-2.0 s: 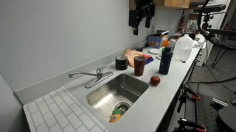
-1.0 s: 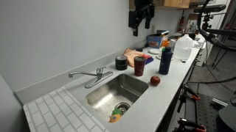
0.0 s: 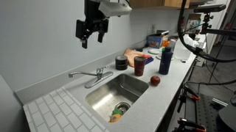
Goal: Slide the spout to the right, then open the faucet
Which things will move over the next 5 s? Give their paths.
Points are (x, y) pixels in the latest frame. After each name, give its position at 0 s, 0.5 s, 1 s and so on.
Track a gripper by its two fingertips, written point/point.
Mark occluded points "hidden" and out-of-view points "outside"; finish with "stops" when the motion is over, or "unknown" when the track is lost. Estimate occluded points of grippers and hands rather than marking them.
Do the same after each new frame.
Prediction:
chrome faucet spout: (83, 74) (83, 74) (83, 74) (83, 74) (83, 74) (83, 74) (83, 74) (84, 75) (86, 75) (89, 75) (95, 75)
gripper: (99, 41)/(85, 47) (90, 51)/(78, 57) (90, 51)/(77, 57) (82, 57)/(68, 62) (77, 64)/(63, 68) (77, 68)/(63, 72) (77, 71)/(63, 74) (78, 73)/(64, 76) (79, 75)/(65, 79) (81, 75)/(67, 80) (86, 77)/(73, 83)

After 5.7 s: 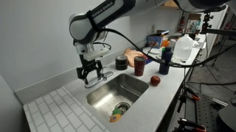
chrome faucet spout: (102, 76) (110, 73) (112, 71) (112, 71) (112, 71) (112, 71) (112, 72) (111, 72) (108, 74) (106, 75) (106, 75)
gripper: (99, 77)/(88, 83) (111, 74)/(100, 80) (114, 73)/(104, 79) (117, 64)/(107, 70) (122, 61)/(113, 67) (122, 64)/(113, 70) (119, 66)/(110, 71) (115, 70)/(106, 75) (112, 74)/(103, 80) (113, 69)/(105, 77) (116, 67)/(107, 76)

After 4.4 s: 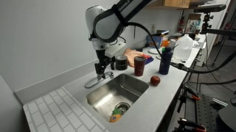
gripper: (112, 70)/(104, 77) (116, 68)/(107, 76) (116, 67)/(108, 75) (119, 66)/(110, 75) (117, 65)/(108, 72) (114, 62)/(104, 68) (112, 65)/(101, 71) (110, 68)/(99, 74) (111, 69)/(100, 75) (108, 70)/(98, 76) (102, 66)/(91, 71)

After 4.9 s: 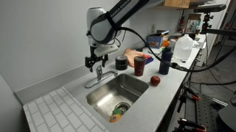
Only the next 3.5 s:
gripper: (103, 67)/(92, 71) (99, 64)/(87, 67) (98, 63)/(86, 66) (99, 63)/(87, 66) (108, 58)/(96, 62) (116, 53)/(105, 58) (122, 50)/(111, 55) (126, 50)/(114, 54)

